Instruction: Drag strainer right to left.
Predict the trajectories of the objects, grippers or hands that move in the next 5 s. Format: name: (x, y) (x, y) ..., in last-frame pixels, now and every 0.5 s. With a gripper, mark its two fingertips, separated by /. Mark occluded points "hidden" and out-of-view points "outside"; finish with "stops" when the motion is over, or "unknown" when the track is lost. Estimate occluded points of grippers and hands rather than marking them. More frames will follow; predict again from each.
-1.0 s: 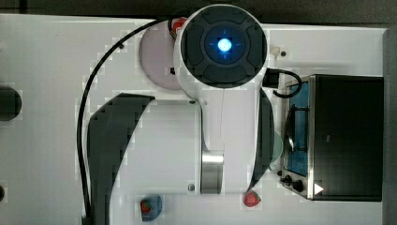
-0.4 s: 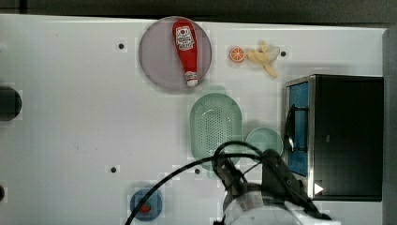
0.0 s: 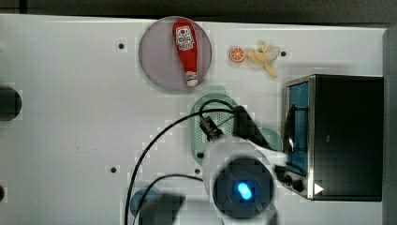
green oval strainer: (216, 131) (216, 131) (216, 131) (211, 133) (203, 130) (186, 131) (170, 130) (154, 130) (131, 131) (112, 133) (93, 135)
gripper: (232, 160)/(212, 130) (209, 160)/(200, 134) (201, 143)/(196, 117) (201, 148)/(198, 124) (184, 145)/(182, 120) (169, 145)/(166, 120) (153, 142)/(152, 118) (134, 142)/(134, 118) (111, 142)/(110, 117) (92, 142)/(93, 117) (86, 146)/(88, 121)

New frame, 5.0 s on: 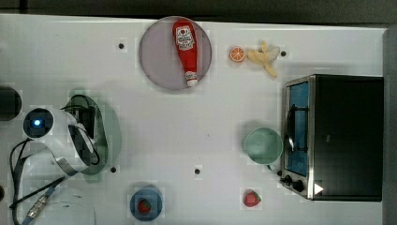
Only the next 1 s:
green oval strainer: (92, 135) (85, 132) (84, 131)
gripper: (85, 145)/(87, 120) (76, 144)/(78, 119) (73, 142)/(76, 118)

